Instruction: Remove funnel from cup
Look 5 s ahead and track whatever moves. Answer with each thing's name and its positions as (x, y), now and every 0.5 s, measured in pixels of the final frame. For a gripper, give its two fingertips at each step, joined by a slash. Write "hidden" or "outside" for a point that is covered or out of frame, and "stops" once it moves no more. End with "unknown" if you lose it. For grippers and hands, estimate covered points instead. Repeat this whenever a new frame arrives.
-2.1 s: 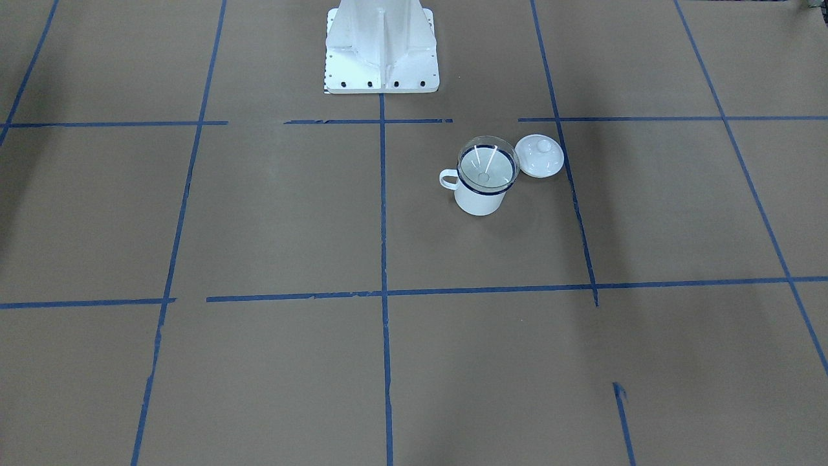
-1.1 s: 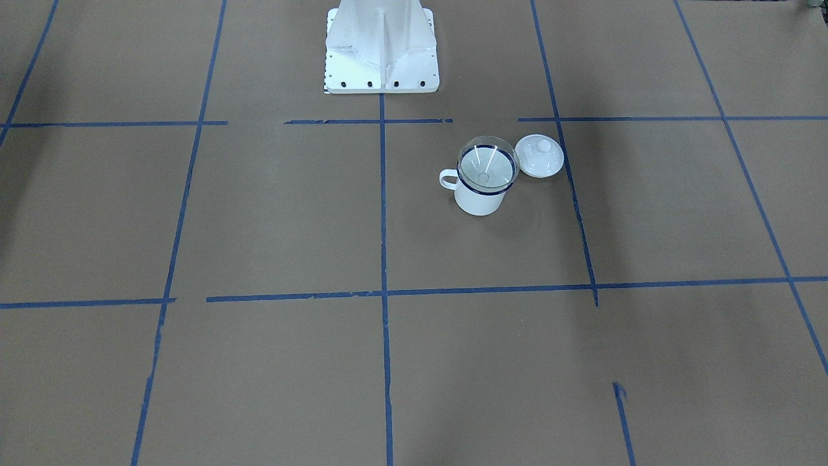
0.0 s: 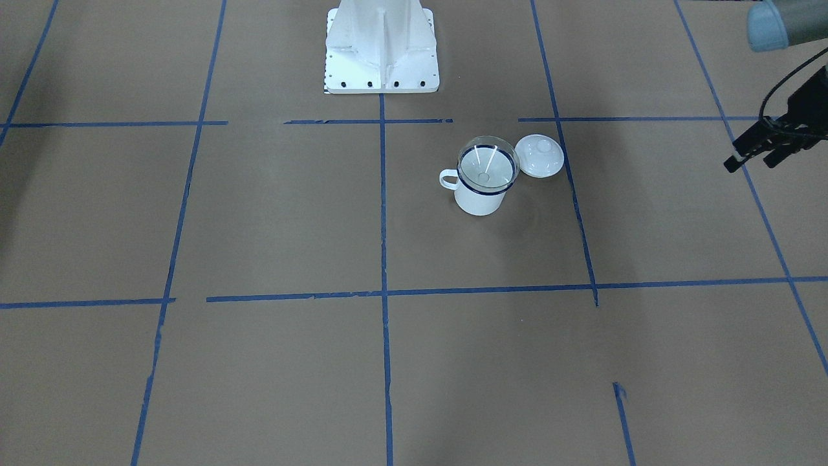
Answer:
clear plastic funnel: (486, 166) (486, 166) (486, 166) (486, 166) (486, 166) (486, 166) (503, 168) (524, 170) (540, 192) (546, 254) (551, 316)
robot's left gripper: (764, 167)/(726, 170) (640, 176)/(605, 189) (528, 175)/(491, 197) (496, 170)/(462, 196) (488, 166)/(455, 190) (477, 172)/(457, 186) (466, 174)/(465, 175) (485, 162)/(484, 163) (533, 207)/(531, 208) (541, 301)/(540, 302) (550, 349)/(549, 350)

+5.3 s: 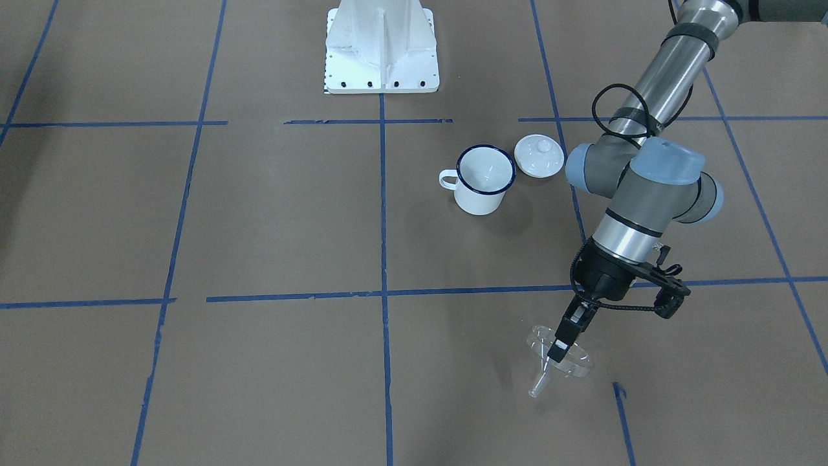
white round lid: (540, 155) (540, 155) (540, 155) (540, 155) (540, 155) (539, 156) (540, 152) (550, 134) (530, 141) (505, 151) (484, 160)
robot's left gripper: (553, 357)/(552, 359) (555, 338)/(546, 349) (574, 251)/(550, 273) (581, 168)/(552, 187) (559, 145)/(533, 163) (549, 143)/(529, 157) (550, 141)/(539, 149) (562, 119)/(551, 128) (513, 124)/(501, 134) (495, 138)/(482, 148) (490, 145)/(478, 154)

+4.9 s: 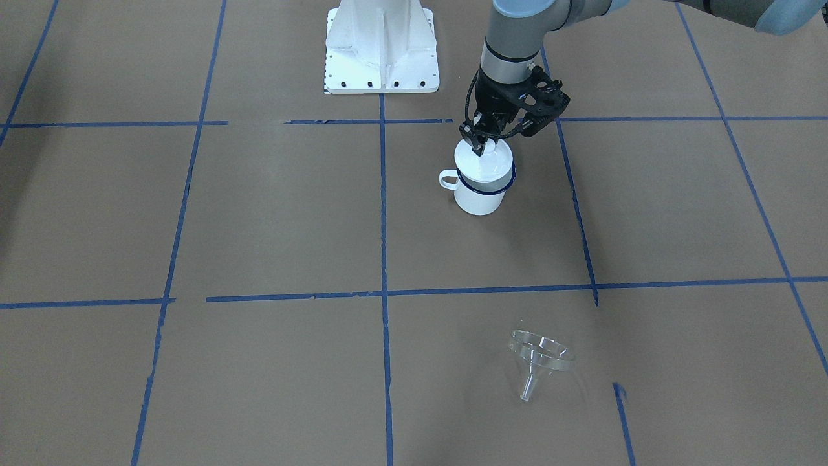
robot's left gripper: (490, 144)/(478, 154) (493, 149)/(480, 158) (493, 150)/(480, 159) (498, 148)/(476, 163) (537, 154)/(498, 174) (754, 185)/(700, 193) outside outside outside outside outside

